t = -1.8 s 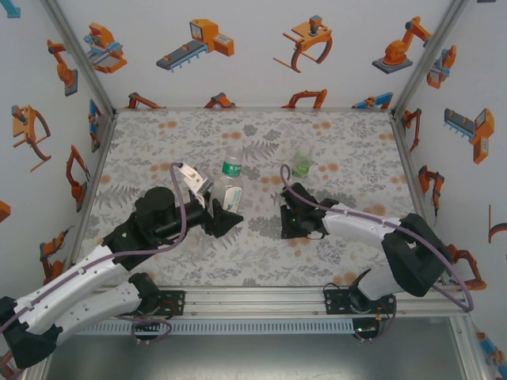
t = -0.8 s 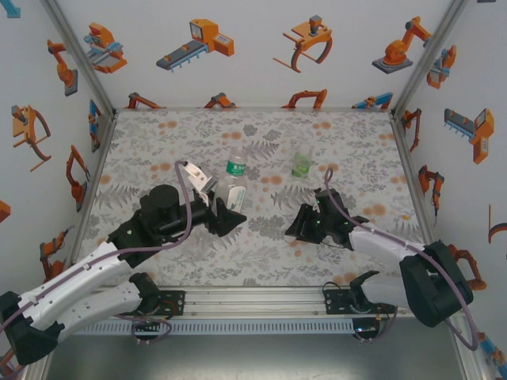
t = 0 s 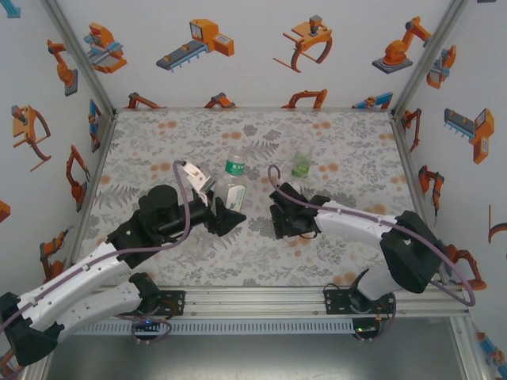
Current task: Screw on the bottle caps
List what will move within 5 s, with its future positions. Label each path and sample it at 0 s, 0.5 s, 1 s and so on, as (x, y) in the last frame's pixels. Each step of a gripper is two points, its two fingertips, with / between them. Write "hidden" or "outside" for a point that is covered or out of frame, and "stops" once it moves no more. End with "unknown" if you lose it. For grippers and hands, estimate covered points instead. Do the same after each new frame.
clear bottle with green label: (232, 183) (231, 182) (231, 182) (231, 182) (231, 182) (232, 182) (236, 184) (239, 194) (240, 214) (242, 232) (246, 240)
robot's left gripper: (234, 192)/(244, 204) (233, 192)/(243, 203) (233, 191)/(243, 203) (233, 191)/(243, 203) (233, 192)/(243, 203) (234, 192)/(244, 203) (236, 193)/(246, 204) (244, 199)/(253, 211) (243, 209)/(249, 226) (237, 225)/(240, 244) (240, 230)/(241, 249)
robot's right gripper: (278, 222)/(293, 219) (278, 224)/(293, 220) (278, 226)/(290, 222) (277, 226)/(289, 223) (276, 226)/(288, 223) (276, 226)/(286, 223) (279, 228)/(289, 225) (280, 217)/(290, 214) (298, 198)/(309, 193) (291, 205)/(300, 195) (279, 234)/(281, 219)

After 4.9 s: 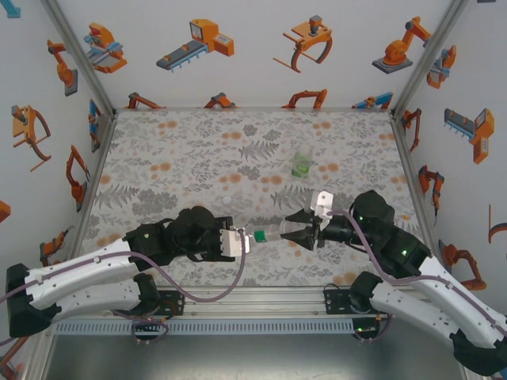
white bottle cap: (284, 227) (283, 232) (282, 236) (281, 238) (280, 238) (280, 233) (283, 230) (288, 229) (289, 232) (288, 236) (288, 237)
robot's left gripper: (239, 228)/(241, 248) (243, 232)/(243, 251) (244, 233)/(243, 252) (245, 233)/(245, 252) (245, 233)/(245, 253) (245, 225)/(247, 244) (242, 227)/(244, 246) (251, 226)/(253, 246) (254, 230)/(255, 249) stops
robot's right gripper: (280, 229)/(283, 214) (279, 236)/(280, 220) (279, 239)/(280, 224) (279, 244)/(279, 228) (278, 240)/(278, 225) (284, 209)/(290, 209) (287, 209)/(292, 217) (305, 194)/(318, 195) (295, 225)/(302, 206) (286, 242)/(289, 220) (283, 241)/(285, 223)

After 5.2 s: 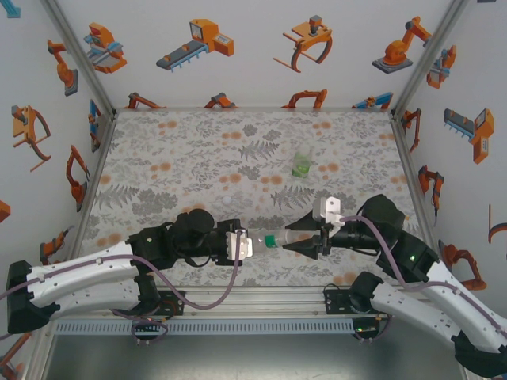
clear bottle with green label: (254, 242) (255, 237) (256, 230) (253, 226) (266, 218) (272, 194) (277, 170) (277, 165) stops
white bottle cap: (288, 237) (288, 227) (286, 221) hidden hidden hidden hidden hidden hidden hidden hidden
robot's left gripper: (253, 233)/(254, 253) (253, 228)/(255, 248) (249, 224)/(253, 242) (246, 220)/(252, 240) (234, 204)/(247, 236) (218, 196)/(238, 218) (213, 197)/(233, 217) stops
robot's right gripper: (283, 239)/(285, 223) (288, 218)/(294, 209) (292, 205)/(297, 211) (288, 198)/(294, 204) (286, 188)/(297, 189) (279, 151)/(291, 150) (274, 133)/(285, 131) (274, 132)/(285, 129) (276, 130)/(287, 128) (278, 124)/(291, 121) (276, 131)/(288, 128)

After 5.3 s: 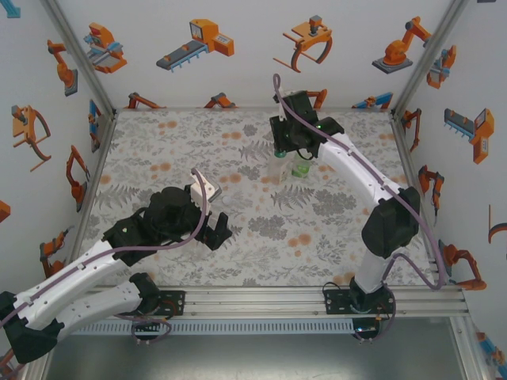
clear unlabelled bottle: (202, 243) (202, 243) (202, 243) (204, 241) (206, 239) (205, 234) (195, 219) (184, 204) (177, 194) (174, 188) (175, 188)
robot's left gripper: (214, 201)/(235, 220) (213, 201)/(234, 220) (203, 202)/(227, 215) (195, 218)/(221, 226) (204, 229)/(223, 232) (207, 228)/(224, 230) (208, 233)/(223, 235) (187, 211)/(202, 212) (167, 197)/(181, 196) (166, 190)/(180, 191) (167, 190)/(180, 191)
robot's right gripper: (275, 133)/(286, 131) (273, 135)/(287, 132) (278, 126)/(293, 123) (292, 141)/(308, 139) (298, 157)/(314, 156) (298, 161)/(313, 160) (299, 160)/(313, 160) (261, 172)/(274, 169) (229, 188)/(241, 183) (218, 191)/(230, 187) (216, 192)/(227, 188)

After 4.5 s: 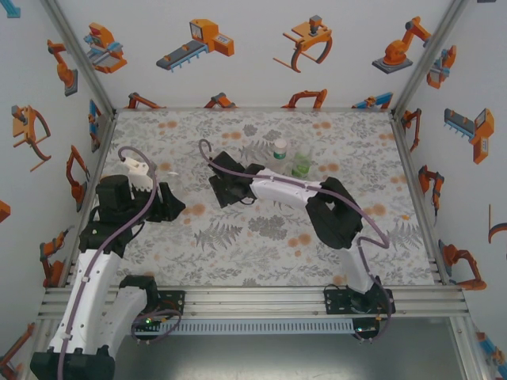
robot's right gripper: (218, 191)/(230, 187) (216, 192)/(227, 188) (215, 190)/(225, 185) (216, 192)/(226, 188) (230, 198)/(238, 195) (268, 224)/(276, 221) (279, 236)/(288, 234) (278, 239)/(290, 236) (278, 234)/(291, 231) stops

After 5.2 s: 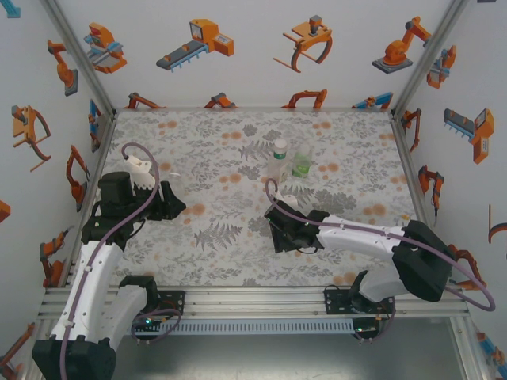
clear unlabelled bottle: (175, 188) (175, 188) (175, 188) (176, 188) (179, 188) (181, 189) (205, 199) (214, 209) (217, 212) stops
robot's left gripper: (168, 191)/(181, 192) (168, 191)/(181, 192) (168, 191)/(181, 191) (169, 191)/(182, 192) (173, 192)/(186, 193) (174, 193)/(187, 194) (201, 200)/(212, 208) (214, 207)/(222, 222) stops
robot's right gripper: (275, 234)/(287, 232) (274, 235)/(287, 233) (276, 237)/(286, 235) (270, 236)/(276, 235) (268, 227)/(272, 228) (288, 225)/(298, 230) (286, 216)/(297, 217) (273, 222)/(285, 220) (272, 225)/(284, 223) (271, 227)/(282, 225) (270, 229)/(280, 226)

